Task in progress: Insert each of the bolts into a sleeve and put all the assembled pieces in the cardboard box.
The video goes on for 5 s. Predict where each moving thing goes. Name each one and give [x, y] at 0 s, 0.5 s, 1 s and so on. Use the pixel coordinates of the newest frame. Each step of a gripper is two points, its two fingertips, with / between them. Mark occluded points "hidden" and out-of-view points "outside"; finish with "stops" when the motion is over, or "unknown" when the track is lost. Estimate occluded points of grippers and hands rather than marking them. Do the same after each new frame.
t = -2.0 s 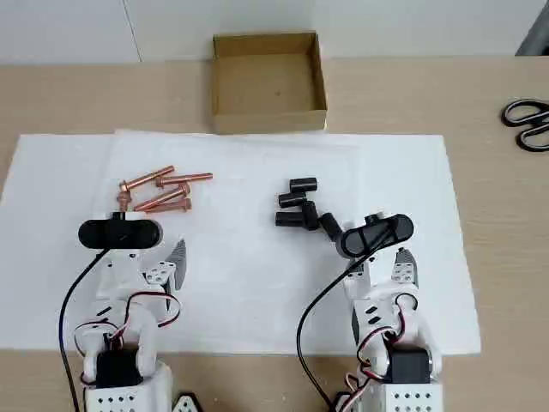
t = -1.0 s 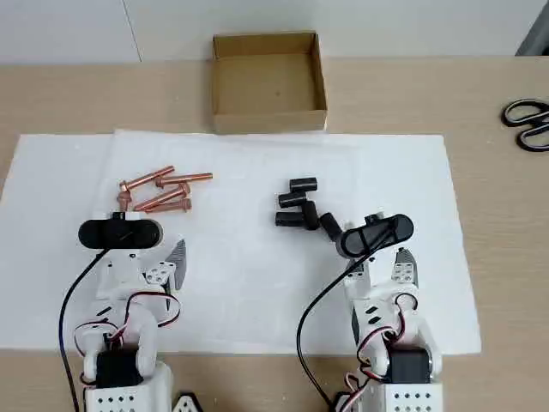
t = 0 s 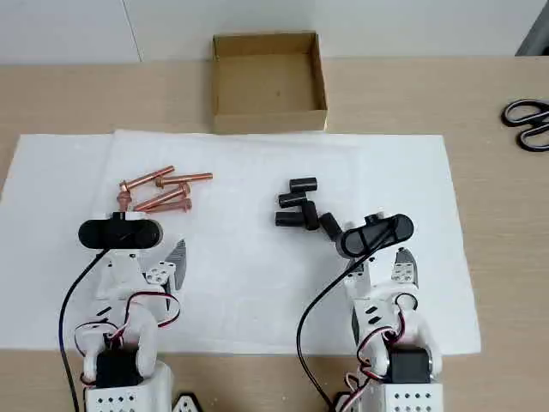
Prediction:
left gripper: [127, 238]/[183, 239] [127, 238]/[183, 239] [127, 238]/[183, 239] [127, 238]/[183, 239] [127, 238]/[183, 239] [114, 237]/[172, 236] [83, 234]/[147, 229] [69, 224]/[132, 216] [94, 234]/[146, 229] [105, 242]/[154, 238] [105, 241]/[154, 237]
right gripper: [355, 255]/[401, 248] [355, 255]/[401, 248] [355, 255]/[401, 248] [355, 255]/[401, 248] [355, 255]/[401, 248] [361, 251]/[411, 242] [376, 237]/[437, 222] [377, 205]/[438, 187] [327, 213]/[372, 198] [315, 224]/[355, 211] [315, 228]/[353, 216]

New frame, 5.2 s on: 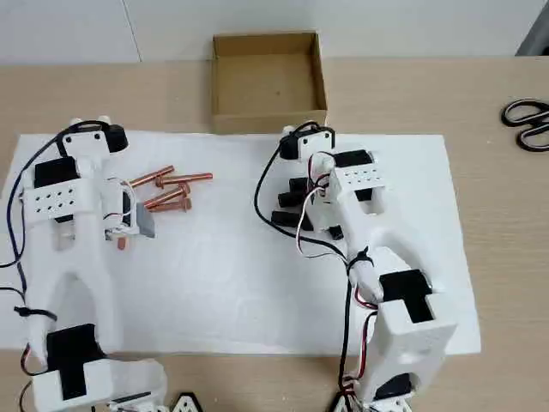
black sleeve: [334, 227] [339, 228] [342, 229] [342, 229] [342, 226] [342, 216] [342, 213] [344, 207] [344, 207] [344, 207] [346, 200]
left gripper: [105, 240]/[154, 237] [114, 239]/[164, 237] [120, 238]/[171, 237] [120, 238]/[172, 237] [118, 232]/[169, 232] [112, 217]/[164, 218] [91, 226]/[136, 216] [96, 225]/[132, 216] [102, 221]/[128, 215] [108, 218]/[124, 213] [106, 202]/[118, 199]
right gripper: [315, 229]/[353, 218] [322, 228]/[352, 219] [328, 227]/[351, 220] [330, 228]/[349, 221] [331, 224]/[349, 219] [332, 215]/[349, 209] [332, 211]/[349, 206] [334, 205]/[352, 201] [334, 205]/[352, 201] [334, 205]/[352, 201] [335, 199]/[354, 194]

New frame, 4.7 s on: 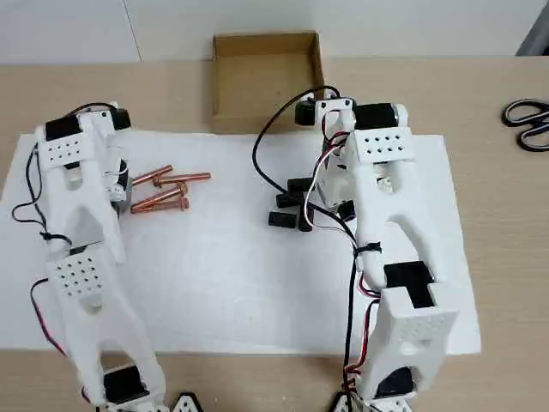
copper bolt: hidden hidden [103, 168] [107, 154] [119, 152] [180, 146] [203, 154] [226, 163] [244, 171] [245, 178] [249, 196]
black sleeve: [344, 207] [347, 196] [352, 177] [362, 165] [366, 180] [331, 189] hidden hidden hidden hidden hidden
left gripper: [111, 216]/[123, 213] [102, 192]/[115, 189] [97, 167]/[113, 165] [97, 150]/[118, 149] [108, 150]/[129, 146] [169, 146]/[190, 140] [193, 154]/[214, 150] [216, 162]/[238, 160] [234, 170]/[256, 169] [235, 176]/[256, 176] [239, 194]/[259, 194]
right gripper: [334, 205]/[352, 201] [336, 195]/[355, 190] [341, 180]/[361, 174] [349, 173]/[374, 164] [351, 181]/[378, 173] [314, 190]/[338, 180] [296, 204]/[319, 193] [279, 217]/[301, 205] [265, 228]/[285, 215] stops

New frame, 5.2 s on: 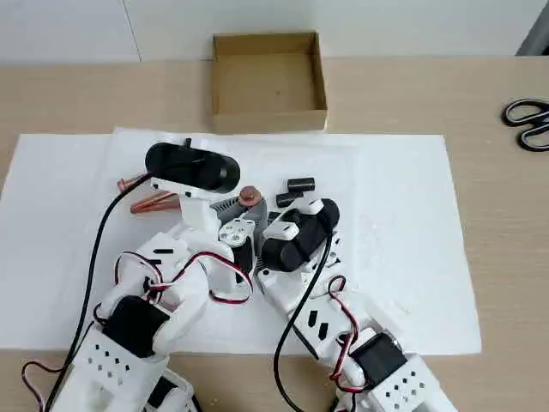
copper bolt: [251, 203] hidden hidden [297, 186] [324, 62] hidden hidden hidden hidden hidden [290, 96]
black sleeve: hidden hidden hidden [303, 197] [332, 67] hidden hidden hidden [288, 106] stops
left gripper: [240, 201]/[261, 202] [234, 199]/[275, 202] [228, 197]/[289, 203] [171, 206]/[232, 199] [169, 216]/[230, 209] [170, 220]/[231, 214] [172, 224]/[232, 218] [173, 228]/[232, 222] [173, 228]/[232, 222] [173, 230]/[232, 224] [172, 235]/[232, 230]
right gripper: [263, 230]/[284, 217] [263, 230]/[284, 217] [263, 230]/[284, 217] [292, 196]/[311, 186] [321, 65]/[341, 58] [305, 63]/[331, 57] [289, 60]/[322, 55] [273, 58]/[312, 53] [279, 51]/[320, 43] [294, 78]/[338, 69] [301, 89]/[346, 81]

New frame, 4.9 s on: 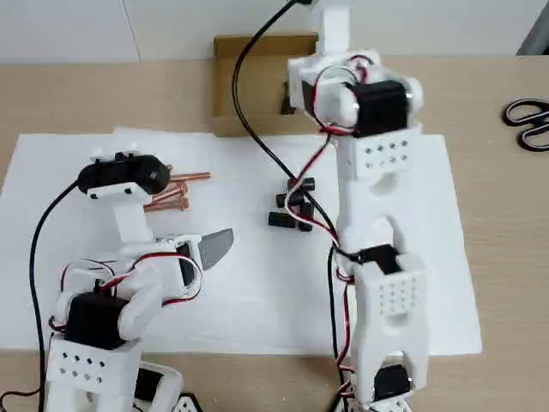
black sleeve: [305, 217] [305, 217] [305, 217] [305, 217] [305, 217] [306, 218] [314, 216] [323, 218] [321, 224] [321, 224] [323, 219]
right gripper: [300, 79]/[347, 70] [302, 131]/[346, 122] [301, 170]/[343, 162] [297, 190]/[337, 181] [293, 210]/[330, 201] [293, 221]/[322, 214] [302, 218]/[322, 212] [311, 217]/[331, 213] [310, 224]/[329, 220] [310, 224]/[329, 220] [311, 218]/[331, 214]

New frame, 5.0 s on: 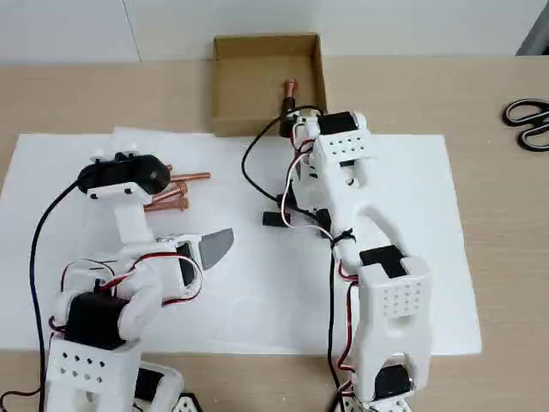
black sleeve: [323, 219] [320, 222] [324, 208] [327, 195] [334, 186] [345, 184] stops
left gripper: [172, 235]/[232, 230] [172, 237]/[232, 233] [170, 234]/[230, 229] [168, 230]/[228, 225] [154, 223]/[210, 226] [122, 209]/[166, 236] [136, 194]/[165, 227] [152, 199]/[171, 230] [162, 201]/[170, 214] stops
right gripper: [311, 218]/[331, 214] [310, 221]/[329, 217] [314, 208]/[332, 204] [318, 194]/[336, 190] [324, 184]/[343, 181] [335, 182]/[354, 179] stops

